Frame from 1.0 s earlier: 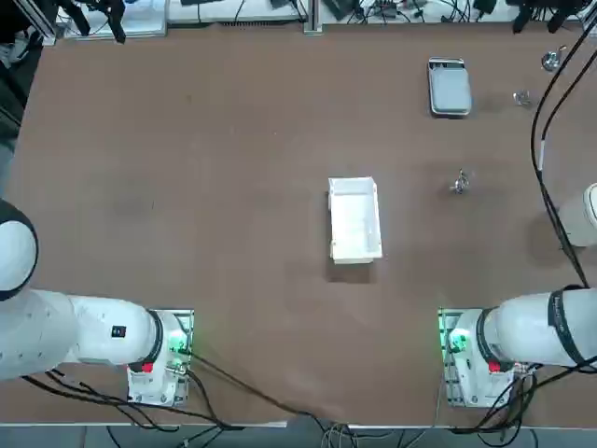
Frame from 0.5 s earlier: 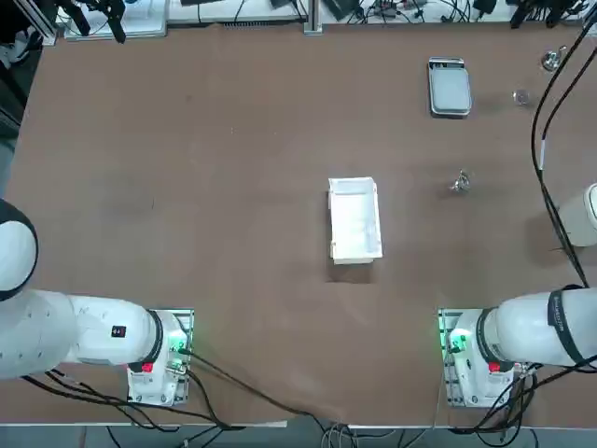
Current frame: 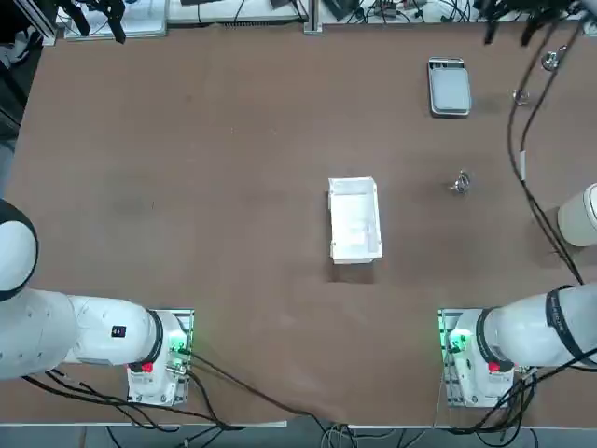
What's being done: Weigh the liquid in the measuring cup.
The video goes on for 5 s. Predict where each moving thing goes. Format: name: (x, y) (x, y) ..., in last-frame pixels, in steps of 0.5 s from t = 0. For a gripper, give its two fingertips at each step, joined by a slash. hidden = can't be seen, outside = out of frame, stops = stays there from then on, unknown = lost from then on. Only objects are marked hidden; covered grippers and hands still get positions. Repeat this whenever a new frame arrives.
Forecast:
right gripper: (487, 43)/(523, 45) (437, 90)/(465, 91) (449, 130)/(469, 111) (443, 158)/(461, 137) (449, 176)/(466, 156) (455, 185)/(470, 165) (461, 191)/(474, 171) (464, 195)/(476, 174) (465, 196)/(476, 176) (465, 194)/(473, 179) (466, 186)/(470, 176)

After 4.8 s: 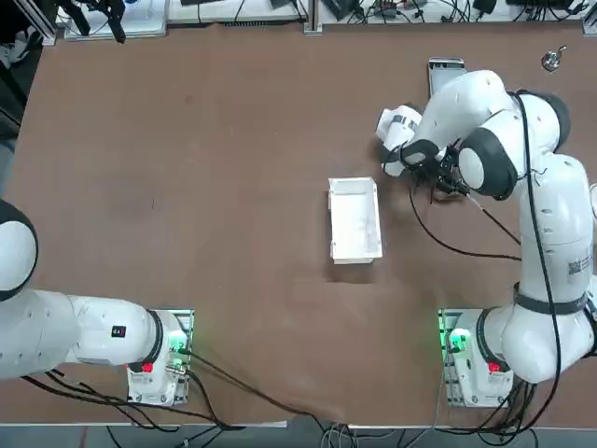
small clear measuring cup: (460, 183) hidden hidden hidden hidden hidden hidden hidden hidden hidden (452, 83)
right gripper: (465, 192)/(470, 182) (467, 180)/(471, 170) (468, 163)/(470, 154) (464, 133)/(465, 123) (459, 106)/(456, 97) (458, 93)/(452, 85) (459, 91)/(449, 81) (462, 93)/(447, 77) (462, 88)/(449, 67) (461, 62)/(462, 38) (482, 29)/(505, 16)

